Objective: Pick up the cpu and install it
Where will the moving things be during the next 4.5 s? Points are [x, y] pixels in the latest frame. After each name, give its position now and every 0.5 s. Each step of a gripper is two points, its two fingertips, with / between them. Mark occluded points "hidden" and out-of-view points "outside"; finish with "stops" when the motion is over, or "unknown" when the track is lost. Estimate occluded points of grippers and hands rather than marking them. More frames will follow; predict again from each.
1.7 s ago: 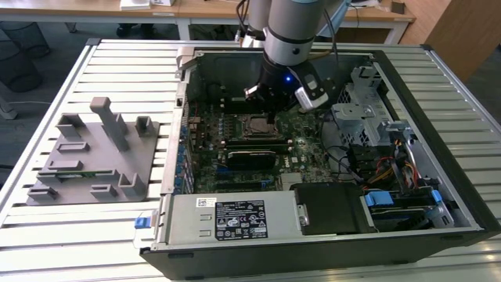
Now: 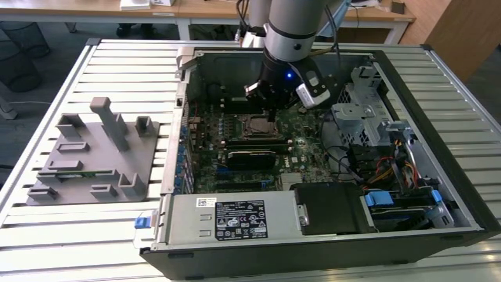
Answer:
gripper: [269, 123]/[269, 123] [269, 125]/[269, 125] [269, 130]/[268, 130] [269, 131]/[268, 131] [269, 132]/[269, 132] [269, 135]/[269, 135] [267, 135]/[267, 135] [261, 136]/[261, 136] stops

